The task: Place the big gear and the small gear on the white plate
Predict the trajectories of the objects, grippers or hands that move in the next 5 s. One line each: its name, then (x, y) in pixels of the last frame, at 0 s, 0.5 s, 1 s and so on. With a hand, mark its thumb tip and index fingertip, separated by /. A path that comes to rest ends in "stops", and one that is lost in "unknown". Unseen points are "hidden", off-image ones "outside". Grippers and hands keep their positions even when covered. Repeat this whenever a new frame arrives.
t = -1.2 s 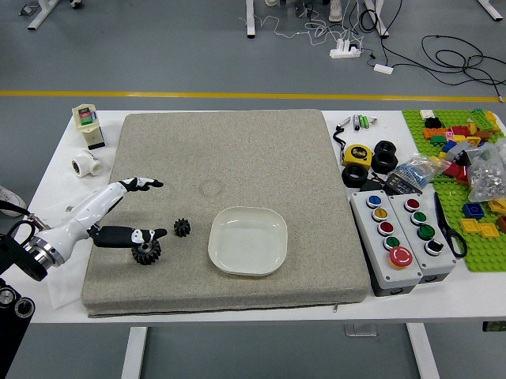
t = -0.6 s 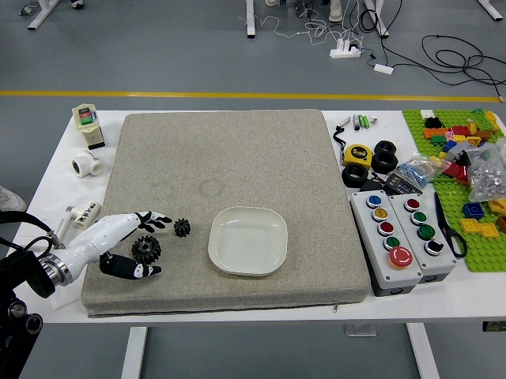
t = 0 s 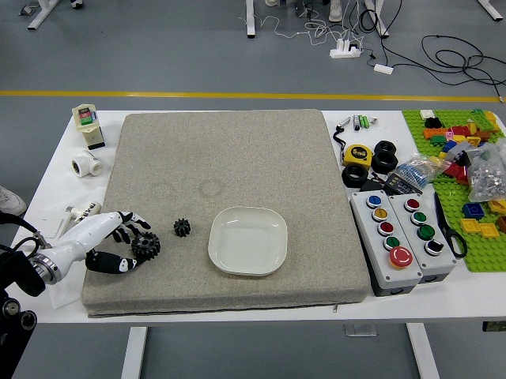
big black gear: (145, 246) (149, 247) (151, 235) (153, 228) (167, 212) (212, 215) (266, 241) (268, 232) (260, 237) (261, 229) (261, 230)
white and black robot hand: (145, 259)/(149, 227) (148, 259)/(152, 231) (149, 246)/(150, 225) (152, 239)/(153, 217) (168, 224)/(168, 202) (212, 228)/(212, 204) (263, 254)/(267, 227) (265, 245)/(272, 219) (256, 246)/(269, 216) (241, 237)/(252, 197) (200, 226)/(208, 189)

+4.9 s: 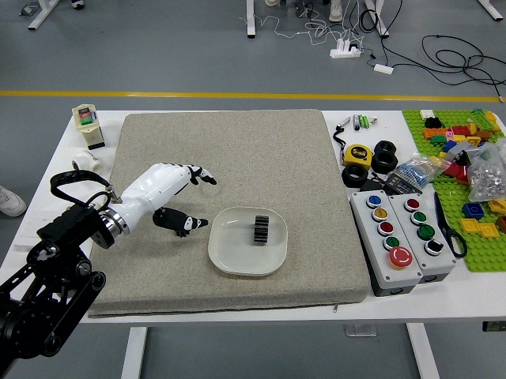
small black gear: (182, 227) (182, 227) (182, 227) (189, 220) (215, 221) (245, 244) (255, 261) stops
white and black robot hand: (206, 223)/(215, 183) (189, 234)/(196, 205) (185, 236)/(191, 215) (192, 229)/(198, 212) (216, 231)/(225, 212) (243, 250)/(255, 220) (229, 238)/(242, 169) (179, 181)/(171, 126) (148, 187)/(139, 166) (115, 168)/(120, 163) (93, 155)/(110, 155)

